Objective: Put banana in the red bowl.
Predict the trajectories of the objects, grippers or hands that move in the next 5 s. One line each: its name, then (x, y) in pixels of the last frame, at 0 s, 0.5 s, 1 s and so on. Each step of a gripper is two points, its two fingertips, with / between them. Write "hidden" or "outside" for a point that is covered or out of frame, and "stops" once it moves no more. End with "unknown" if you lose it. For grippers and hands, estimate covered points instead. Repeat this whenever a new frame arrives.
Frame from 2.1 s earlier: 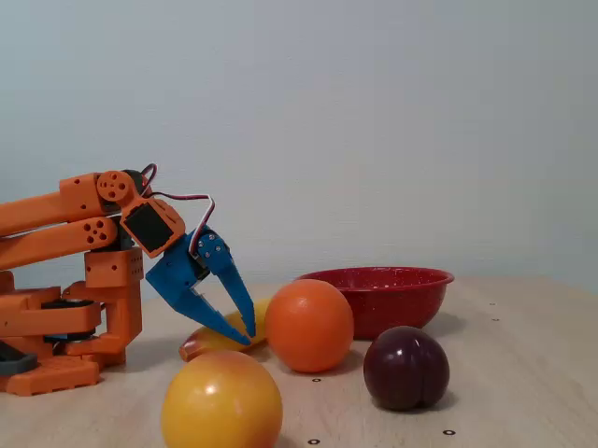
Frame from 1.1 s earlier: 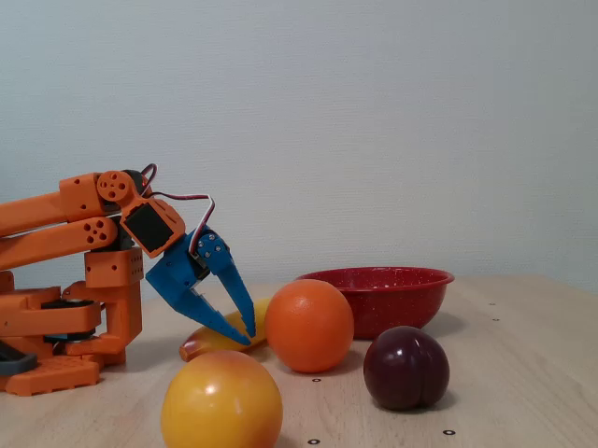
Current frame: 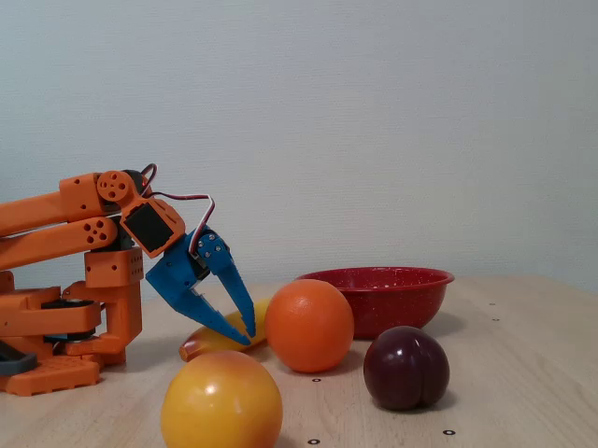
gripper: (240, 364)/(240, 364) (240, 364)/(240, 364) (240, 364)/(240, 364) (240, 364)/(240, 364) (241, 361)/(241, 361) (244, 337)/(244, 337) (242, 288)/(242, 288) (213, 270)/(213, 270) (221, 275)/(221, 275) (227, 299)/(230, 298) (213, 303)/(227, 301)

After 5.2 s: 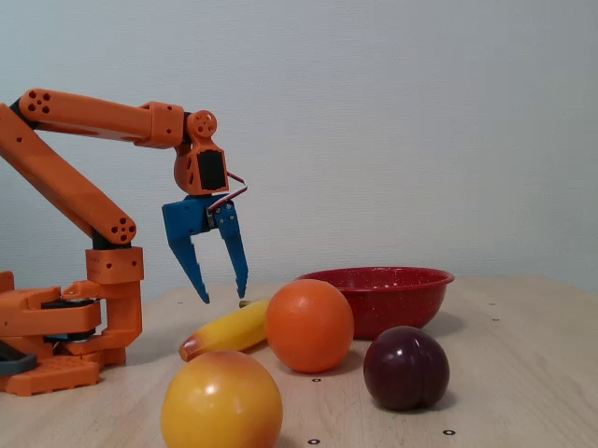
yellow banana: (235, 328) (236, 328) (229, 329) (229, 329) (230, 329) (231, 329) (229, 329) (232, 328) (221, 329) (209, 330) (208, 317)
gripper: (211, 304)/(236, 300) (221, 309)/(251, 304) (227, 314)/(261, 309) (222, 325)/(265, 323) (219, 337)/(270, 337) (230, 328)/(278, 327) (221, 340)/(271, 343) (230, 341)/(264, 341) (229, 345)/(262, 346) (212, 345)/(244, 350) (207, 331)/(240, 336)

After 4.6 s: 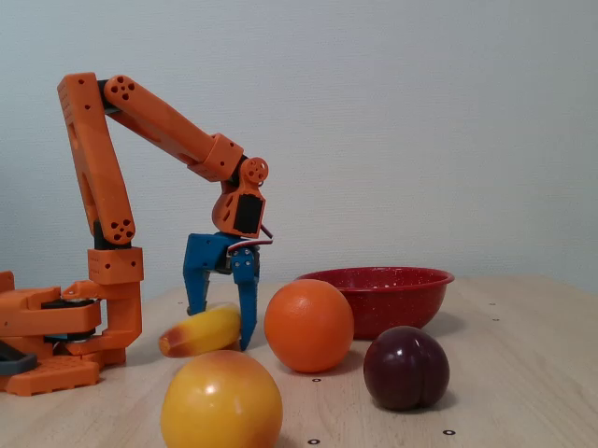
yellow banana: (206, 330) (209, 313) (235, 280) (264, 243) (307, 208) (348, 233) (362, 250) (371, 256) (385, 263) (396, 270) (397, 270)
gripper: (205, 345)/(237, 351) (207, 328)/(240, 333) (230, 298)/(264, 298) (267, 257)/(299, 248) (314, 222)/(339, 205) (353, 252)/(376, 234) (365, 270)/(388, 253) (375, 271)/(395, 253) (377, 271)/(404, 247) (379, 267)/(408, 241) (382, 261)/(403, 241)

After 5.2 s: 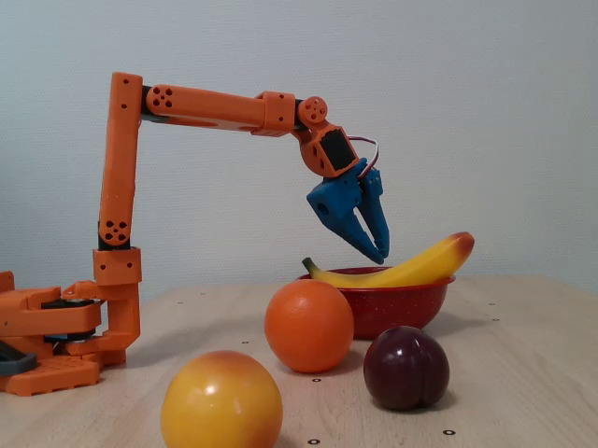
gripper: (381, 258)/(381, 258) (378, 234)/(378, 234) (331, 238)/(331, 238) (284, 264)/(284, 264) (257, 308)/(257, 308) (260, 339)/(260, 339) (236, 368)/(236, 368) (224, 372)/(224, 372) (220, 370)/(220, 370) stops

